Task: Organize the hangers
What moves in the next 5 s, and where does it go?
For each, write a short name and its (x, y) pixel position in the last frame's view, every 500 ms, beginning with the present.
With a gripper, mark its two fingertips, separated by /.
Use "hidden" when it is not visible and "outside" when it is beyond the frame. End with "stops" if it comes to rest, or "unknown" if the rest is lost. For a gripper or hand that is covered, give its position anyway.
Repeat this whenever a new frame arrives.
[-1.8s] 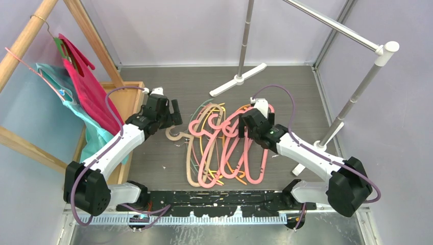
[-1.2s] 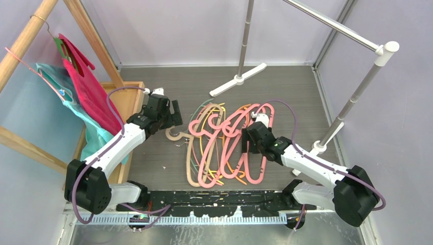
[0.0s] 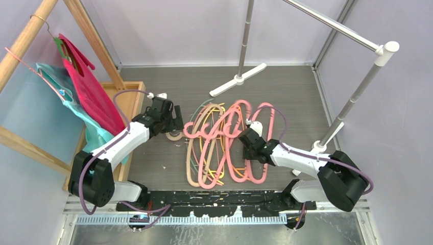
pink plastic hanger: (255, 141) (253, 137) (253, 139) (252, 140) (251, 134) (250, 124) (270, 78) (274, 46) (266, 30) (263, 22) (263, 19)
robot's right gripper: (245, 154)/(248, 154) (243, 150)/(247, 149) (240, 153)/(247, 152) (241, 155)/(246, 154) (245, 153)/(248, 153) (239, 145)/(242, 144) (244, 91)/(247, 92) (252, 63)/(255, 64) (249, 44)/(251, 45) (245, 31)/(247, 33) (246, 23)/(247, 25)

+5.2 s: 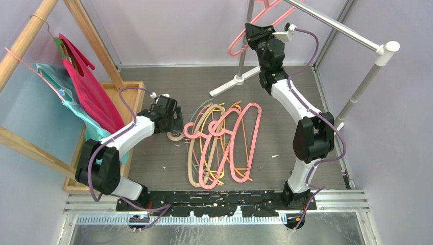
pink plastic hanger: (264, 18) (265, 18) (262, 26) (262, 27) (254, 28) (252, 27) (256, 24) (260, 20) (257, 25) stops
pink plastic hanger: (241, 140) (241, 140) (241, 140) (241, 140) (241, 140) (248, 128) (262, 99) (276, 71) (281, 53) (285, 33) (278, 25)
robot's right gripper: (247, 25)/(249, 27) (249, 23)/(251, 26) (255, 42)/(264, 53) (240, 99)/(255, 103) (228, 150)/(242, 148) (231, 159)/(241, 158) (237, 147)/(241, 147) (258, 84)/(262, 86) (258, 64)/(261, 65) (261, 42)/(263, 44) (259, 36)/(261, 38)

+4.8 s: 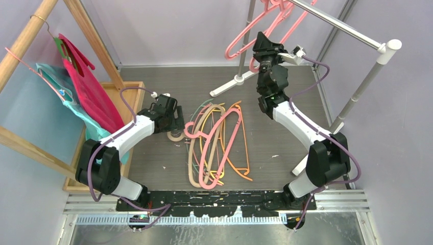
pink plastic hanger: (259, 24) (257, 23) (255, 25) (252, 29) (251, 30) (251, 29) (251, 31) (253, 30) stops
pink plastic hanger: (281, 26) (272, 25) (268, 24) (264, 26) (263, 26) (262, 26) (258, 27) (260, 27) (263, 26) stops
pink plastic hanger: (216, 146) (216, 146) (216, 146) (216, 146) (216, 146) (216, 146) (216, 146) (216, 146) (216, 144) (233, 126) (268, 91)
robot's right gripper: (261, 33)/(263, 35) (257, 32)/(259, 34) (251, 35)/(253, 39) (251, 46)/(263, 58) (231, 98)/(250, 101) (207, 150)/(224, 146) (195, 160)/(209, 157) (196, 167)/(205, 165) (200, 165)/(207, 164) (214, 156)/(217, 156) (248, 122)/(251, 123)

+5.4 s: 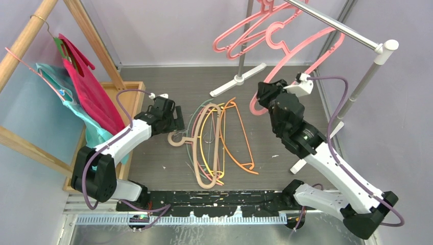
pink plastic hanger: (296, 64) (284, 39) (289, 33) (277, 27) (274, 28) (270, 30) (265, 31) (265, 30) stops
beige plastic hanger: (202, 144) (202, 144) (202, 144) (202, 144) (202, 144) (202, 144) (202, 144) (202, 144) (202, 144) (210, 142) (227, 135)
robot's right gripper: (260, 83)/(263, 85) (254, 60)/(256, 62) (261, 47)/(263, 50) (251, 41)/(253, 43) (248, 41)/(251, 45) (254, 51)/(264, 61) (209, 128)/(226, 126) (191, 160)/(206, 153) (190, 166)/(202, 161) (198, 164)/(201, 162) (220, 154)/(224, 153)

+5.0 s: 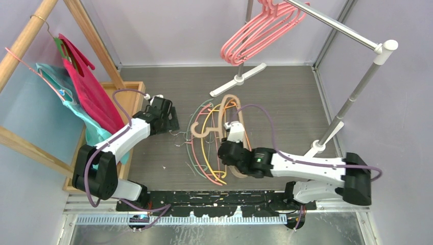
pink plastic hanger: (268, 30) (263, 29) (261, 24) (270, 27) (270, 31) (266, 32) (271, 32) (274, 31) (272, 30) (268, 29) (261, 26)
beige plastic hanger: (228, 135) (267, 102) (255, 70) (269, 81) (287, 89) (298, 77) (300, 53) (304, 39) (294, 34) (276, 28) (271, 24)
robot's right gripper: (223, 152)/(227, 151) (255, 109)/(258, 110) (248, 79)/(251, 81) (260, 88)/(263, 89) (279, 102)/(282, 104) (283, 85)/(285, 88) (284, 62)/(287, 65) (289, 51)/(291, 54) (282, 45)/(283, 48) (262, 35)/(263, 38) (249, 34)/(251, 36)

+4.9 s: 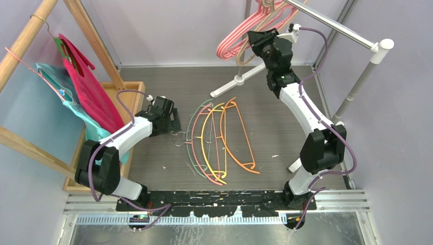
beige plastic hanger: (270, 24) (273, 25) (271, 28) (259, 33) (264, 32) (263, 33) (266, 32) (264, 32) (266, 32) (263, 32) (262, 32)
orange hanger: (235, 137) (235, 137) (235, 137) (235, 137) (235, 137) (235, 137) (236, 138) (239, 139) (249, 129) (273, 101) (285, 80)
robot's right gripper: (249, 33)/(251, 36) (251, 38)/(256, 44) (252, 45)/(263, 57) (259, 74)/(275, 82) (226, 149)/(242, 145) (226, 157)/(238, 152) (228, 154)/(238, 151) (229, 153)/(229, 153) (237, 138)/(237, 138) (254, 110)/(254, 110) (261, 91)/(261, 91)

